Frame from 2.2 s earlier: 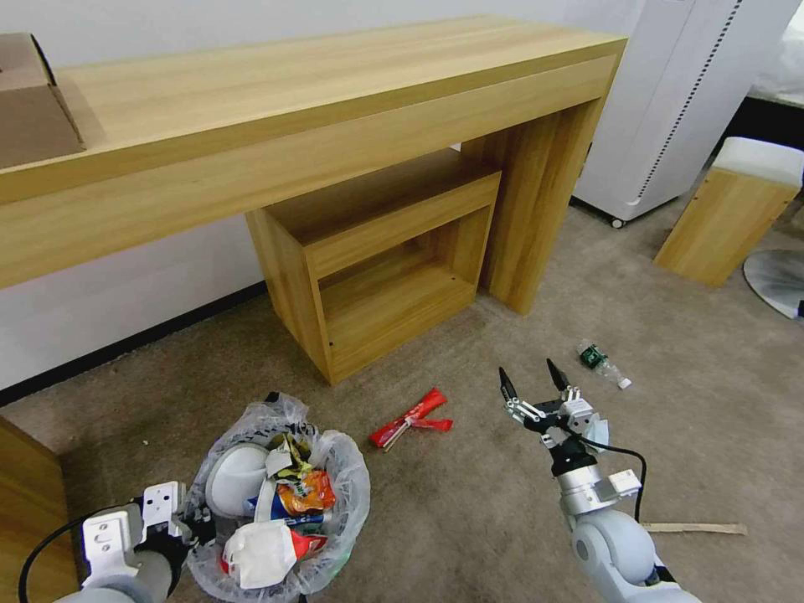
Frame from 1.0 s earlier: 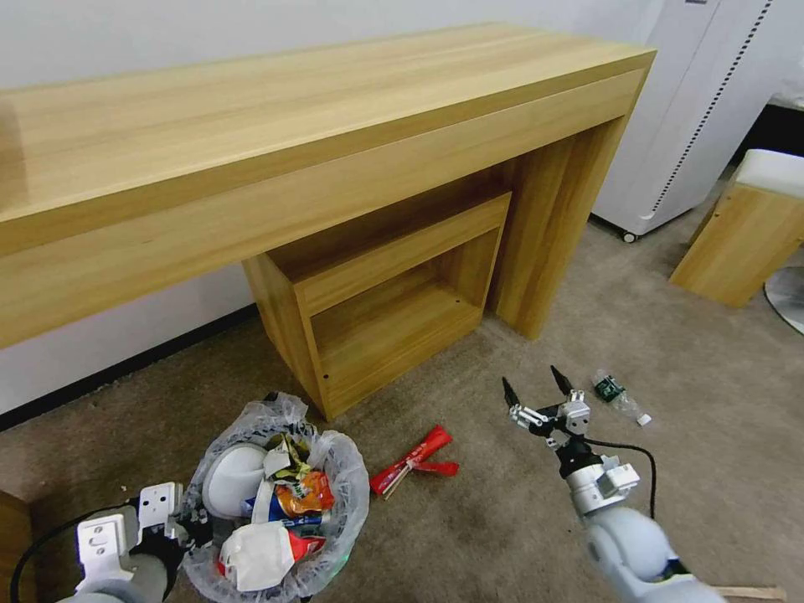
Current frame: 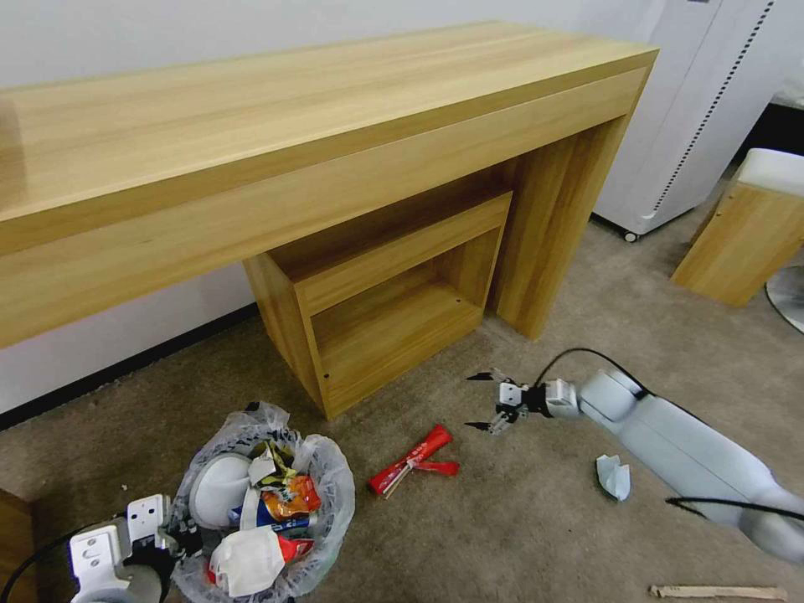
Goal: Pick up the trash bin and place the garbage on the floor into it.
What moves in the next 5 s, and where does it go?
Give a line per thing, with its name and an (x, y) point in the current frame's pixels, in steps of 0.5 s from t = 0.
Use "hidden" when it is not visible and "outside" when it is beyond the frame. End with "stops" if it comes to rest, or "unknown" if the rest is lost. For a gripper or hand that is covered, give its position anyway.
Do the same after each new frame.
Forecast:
robot's right gripper: (470, 400) (439, 401) (420, 437) (415, 447) (425, 447) (423, 444) (421, 454) (419, 464) (419, 477) (414, 475) (407, 475)

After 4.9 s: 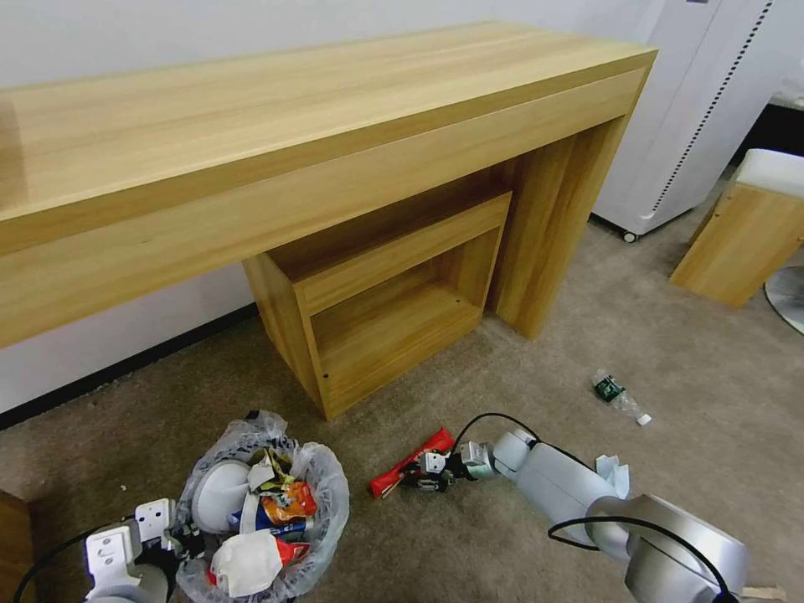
trash bin with plastic liner: (263, 510) (263, 508) (259, 505) (259, 506) (259, 506) (260, 509) (268, 514) (272, 514) (274, 512) (278, 509) (282, 505)
robot's left gripper: (189, 525) (190, 520) (187, 515) (186, 517) (186, 518) (187, 522) (196, 526) (201, 528) (204, 528) (210, 530) (216, 528)
robot's right gripper: (408, 475) (403, 473) (396, 475) (391, 461) (393, 466) (405, 465) (429, 457) (437, 454) (440, 446) (436, 455) (430, 462)

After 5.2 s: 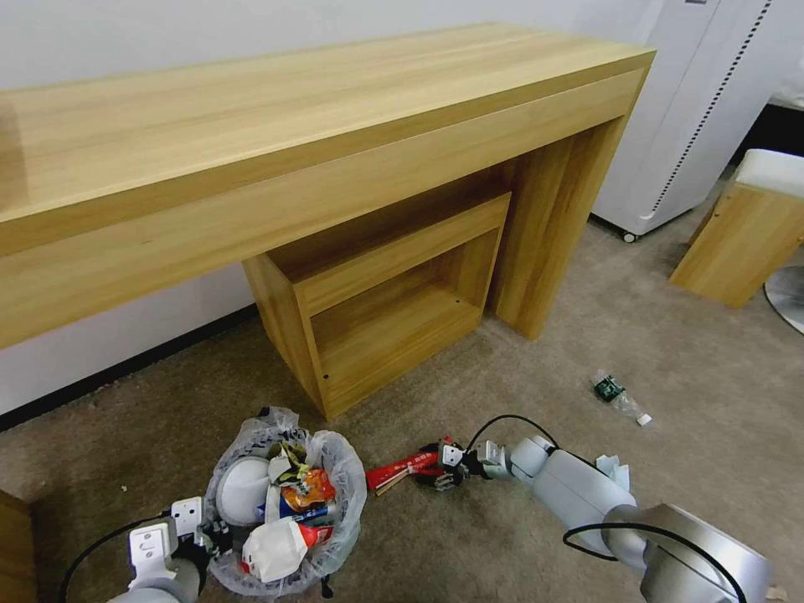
trash bin with plastic liner: (284, 504) (281, 505) (278, 505) (275, 506) stops
red wrapper with chopsticks: (411, 467) (409, 454) (407, 441) (406, 428) (407, 405) (382, 399) (353, 389) (286, 416) (211, 475) (232, 494) (245, 494)
robot's left gripper: (219, 526) (218, 524) (215, 524) (206, 523) (200, 522) (197, 520) (196, 525) (201, 523) (201, 523) (201, 522) (199, 517)
robot's right gripper: (427, 465) (413, 461) (411, 462) (410, 435) (420, 406) (390, 406) (367, 400) (295, 426) (234, 485) (243, 499) (263, 498)

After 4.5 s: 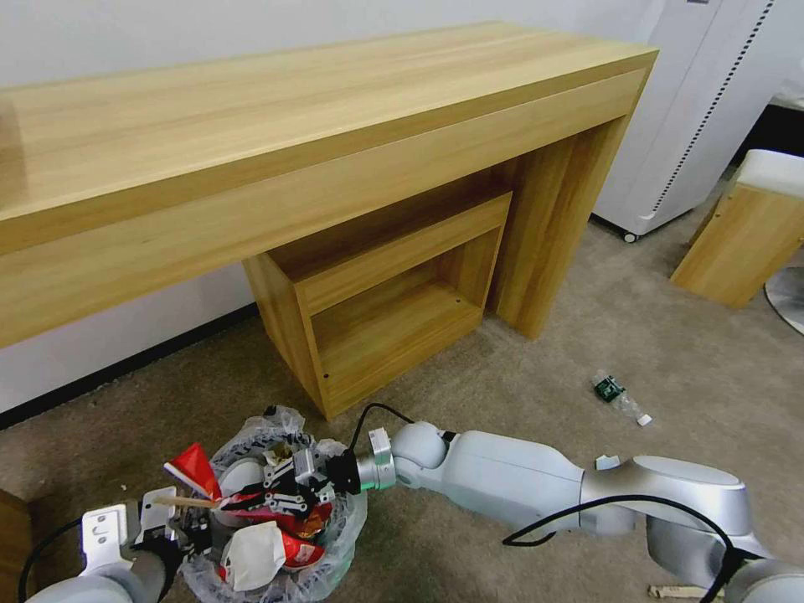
trash bin with plastic liner: (274, 510) (270, 509) (268, 511) (269, 511) (270, 511) (270, 510) (275, 505) (283, 504) (289, 507) (294, 510) (296, 511)
red wrapper with chopsticks: (232, 494) (245, 494) (258, 505) (254, 505) (252, 506) (253, 507) (256, 501) (264, 500) (271, 504) (278, 508) (280, 510)
robot's left gripper: (201, 522) (199, 517) (198, 518) (195, 520) (197, 526) (197, 526) (198, 514) (209, 513) (215, 515) (221, 516) (228, 516)
robot's right gripper: (243, 499) (263, 498) (273, 510) (264, 497) (269, 471) (310, 385) (433, 394) (504, 405) (554, 420) (654, 403) (721, 401)

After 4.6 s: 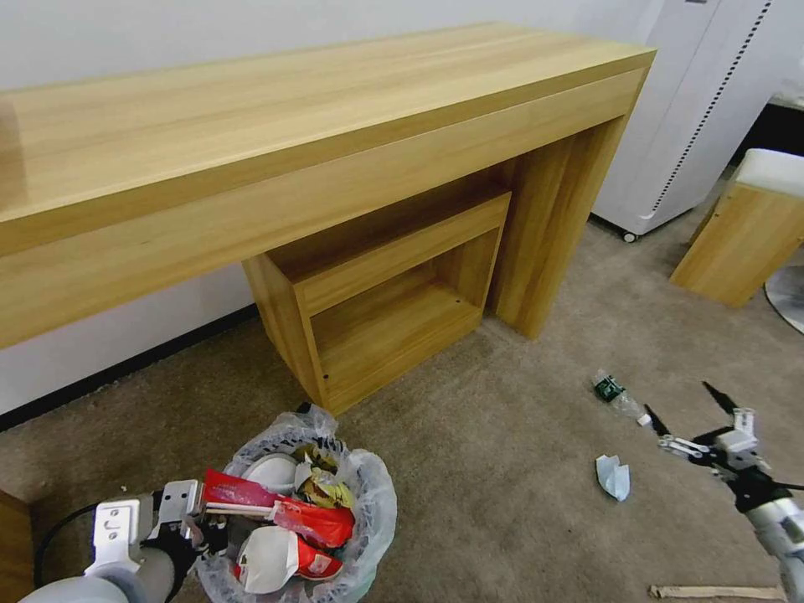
robot's right gripper: (680, 405) (725, 399) (707, 401) (697, 399) (699, 397) (703, 393) (684, 396) (691, 395) (690, 398) (676, 405) (666, 403)

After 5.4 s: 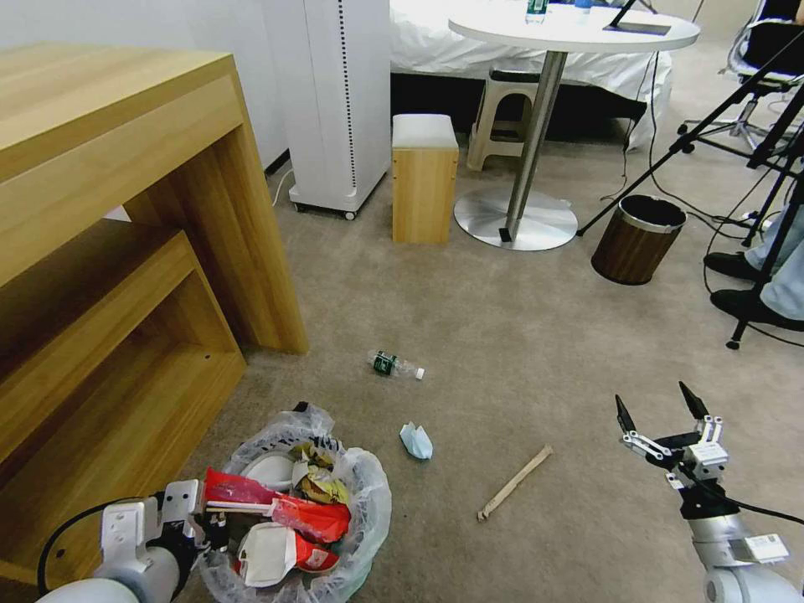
trash bin with plastic liner: (294, 508) (294, 510) (293, 511) (293, 511) (293, 511) (290, 510) (288, 509) (285, 508) (278, 514) (270, 521) (263, 528)
red wrapper with chopsticks: (276, 505) (276, 506) (276, 509) (276, 510) (275, 509) (272, 508) (269, 507) (266, 506) (260, 514) (253, 522) (246, 530)
robot's left gripper: (221, 513) (221, 514) (220, 517) (218, 517) (218, 517) (217, 517) (218, 517) (209, 518) (199, 527) (197, 537) (189, 544)
robot's right gripper: (655, 403) (646, 401) (641, 404) (640, 404) (640, 405) (636, 402) (662, 380) (578, 335) (472, 339) (433, 402) (436, 455)

